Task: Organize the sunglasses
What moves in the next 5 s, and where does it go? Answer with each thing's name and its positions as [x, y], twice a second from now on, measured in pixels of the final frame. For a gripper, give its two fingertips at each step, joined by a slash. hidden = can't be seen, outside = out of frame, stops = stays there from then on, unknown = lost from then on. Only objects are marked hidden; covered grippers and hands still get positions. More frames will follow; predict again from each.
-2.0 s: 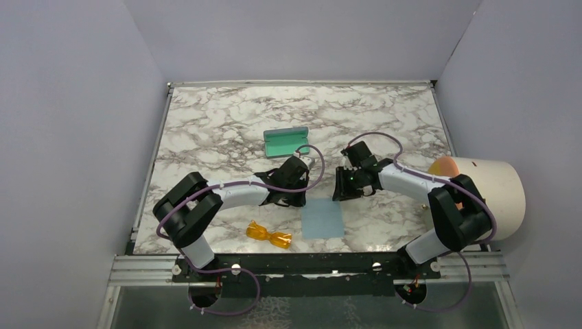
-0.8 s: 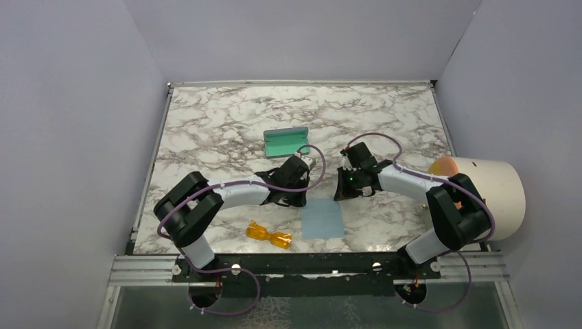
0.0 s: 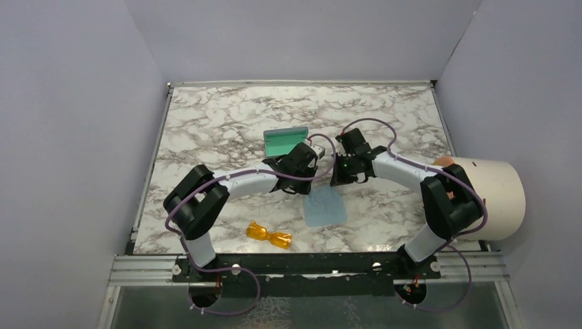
robot's left gripper: [309, 190]/[309, 190] [303, 183]/[303, 183] [304, 182]/[304, 182] [302, 191]/[302, 191] [301, 193]/[301, 193] [302, 198]/[302, 198] [302, 198]/[302, 198] [304, 199]/[304, 199] [302, 204]/[302, 204] stops
robot's right gripper: [331, 184]/[332, 184] [331, 183]/[332, 183] [333, 182]/[333, 182] [335, 187]/[336, 187] [334, 192]/[335, 192] [334, 195]/[335, 195] [333, 196]/[334, 196] [333, 197]/[335, 197] [333, 201]/[335, 201] stops

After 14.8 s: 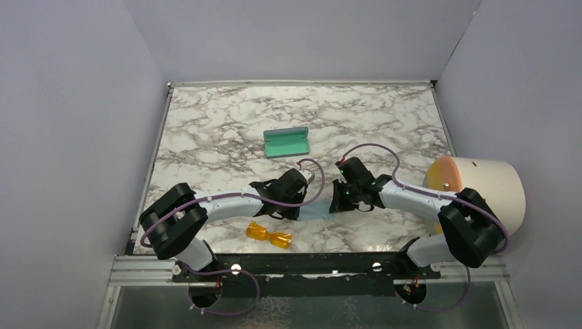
robot's left gripper: [298, 216]/[298, 216] [296, 216]/[296, 216] [301, 208]/[301, 208] [310, 212]/[310, 212] [307, 216]/[307, 216] [303, 216]/[303, 216] [299, 217]/[299, 217] [292, 218]/[292, 218] [300, 210]/[300, 210] [305, 220]/[305, 220] [306, 220]/[307, 220]

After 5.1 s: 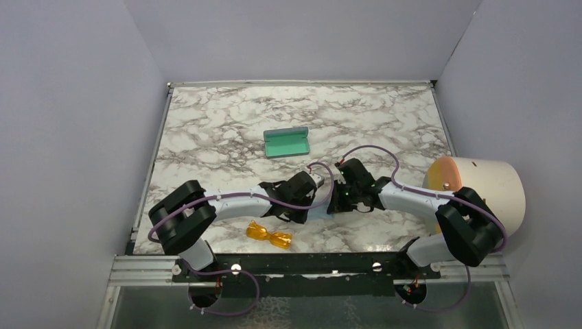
robot's left gripper: [306, 220]/[306, 221] [302, 222]/[302, 222] [296, 221]/[296, 221] [309, 211]/[310, 212] [307, 215]/[307, 215] [304, 216]/[305, 216] [302, 208]/[304, 210] [298, 209]/[305, 211] [295, 215]/[302, 216] stops

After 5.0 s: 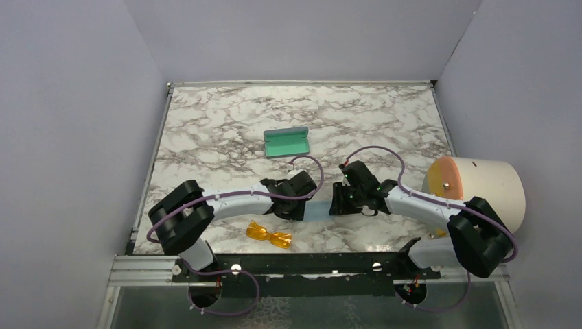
light blue cleaning cloth: [315, 211] [315, 211] [315, 211] [315, 211] [315, 211] [315, 211] [316, 211] [313, 201] [309, 191] [297, 178] [292, 167]
robot's left gripper: [293, 217]/[301, 218] [299, 216]/[302, 217] [301, 217]/[301, 217] [301, 217]/[301, 217] [301, 217]/[301, 217] [301, 217]/[301, 217] [300, 216]/[300, 216] [301, 207]/[301, 207] [296, 195]/[296, 195] [287, 177]/[287, 177] [281, 167]/[281, 167]
robot's right gripper: [331, 212]/[339, 211] [330, 212]/[338, 211] [331, 211]/[337, 211] [330, 211]/[336, 211] [329, 213]/[334, 213] [330, 215]/[331, 215] [331, 214]/[331, 214] [325, 202]/[326, 202] [318, 191]/[319, 191] [307, 180]/[308, 180] [301, 169]/[302, 169]

